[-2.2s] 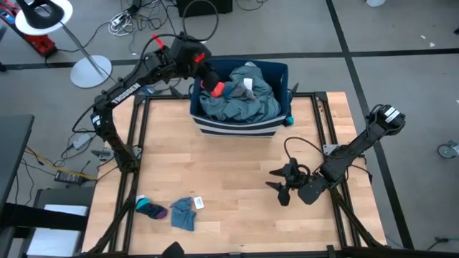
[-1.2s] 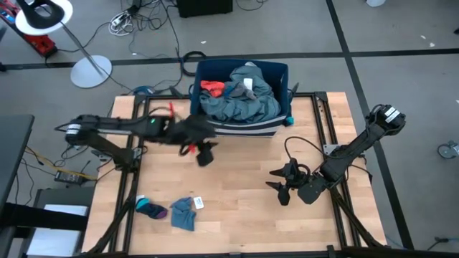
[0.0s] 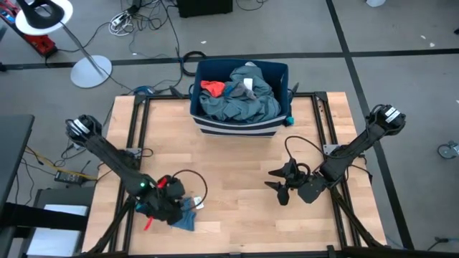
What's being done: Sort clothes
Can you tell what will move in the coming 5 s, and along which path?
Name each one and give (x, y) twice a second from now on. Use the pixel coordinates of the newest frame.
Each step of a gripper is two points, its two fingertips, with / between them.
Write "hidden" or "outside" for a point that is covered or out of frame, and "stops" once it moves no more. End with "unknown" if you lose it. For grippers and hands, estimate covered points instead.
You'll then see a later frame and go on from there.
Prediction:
blue sock with white tag: (184, 214) (184, 216) (196, 189) (207, 163) (217, 110) (218, 101) stops
robot's left gripper: (183, 198)/(185, 204) (183, 209)/(184, 211) (184, 206)/(184, 206) (198, 173)/(198, 173) (211, 99)/(211, 99) (222, 80)/(222, 80) (213, 96)/(217, 100) (204, 84)/(209, 89) (191, 131)/(194, 137) (179, 181)/(182, 187) (162, 209)/(166, 213)

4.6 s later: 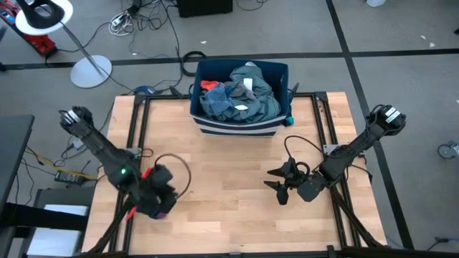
navy sock with purple toe: (151, 209) hidden hidden hidden (162, 199) (185, 164) (214, 118) (248, 88) (262, 85) (262, 89) (262, 89)
robot's left gripper: (177, 189)/(179, 193) (159, 212)/(163, 216) (153, 214)/(156, 217) (157, 217)/(157, 217) (162, 203)/(162, 203) (188, 165)/(188, 165) (213, 107)/(213, 107) (248, 73)/(248, 73) (255, 82)/(256, 82) (257, 91)/(260, 96) (251, 80)/(256, 85)

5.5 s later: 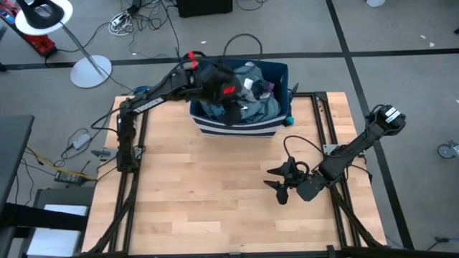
navy sock with teal toe: (288, 118) (288, 118) (288, 118) (288, 118) (288, 118) (288, 118) hidden hidden hidden hidden (251, 91)
robot's left gripper: (240, 98)/(244, 106) (221, 126)/(223, 135) (200, 152)/(201, 160) (190, 160)/(191, 167) (191, 162)/(191, 169) (191, 164)/(191, 171) (191, 164)/(191, 171) (191, 164)/(191, 171) (190, 163)/(190, 170) (192, 161)/(192, 168) (192, 154)/(192, 161)
robot's right gripper: (264, 181)/(267, 172) (264, 181)/(267, 172) (267, 179)/(271, 172) (289, 160)/(295, 156) (296, 130)/(304, 128) (288, 117)/(295, 116) (283, 122)/(290, 121) (291, 128)/(291, 128) (306, 119)/(306, 119) (302, 96)/(302, 96) (254, 90)/(254, 90)

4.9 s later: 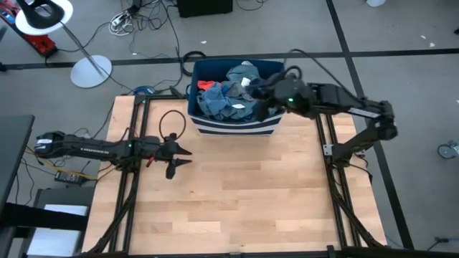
navy sock with teal toe: (255, 90) (236, 93) (237, 97) stops
robot's left gripper: (192, 154)/(192, 161) (189, 153)/(189, 160) (185, 151)/(184, 158) (184, 150)/(184, 157) (184, 150)/(183, 157) (181, 147)/(180, 154) stops
robot's right gripper: (261, 91)/(261, 91) (238, 92)/(239, 92) (238, 92)/(242, 88) (256, 99)/(262, 92) (271, 135)/(275, 127) (260, 163)/(263, 155) (259, 166)/(262, 160) (262, 167)/(263, 161) (271, 164)/(272, 157) (275, 165)/(275, 158) (280, 167)/(280, 161)

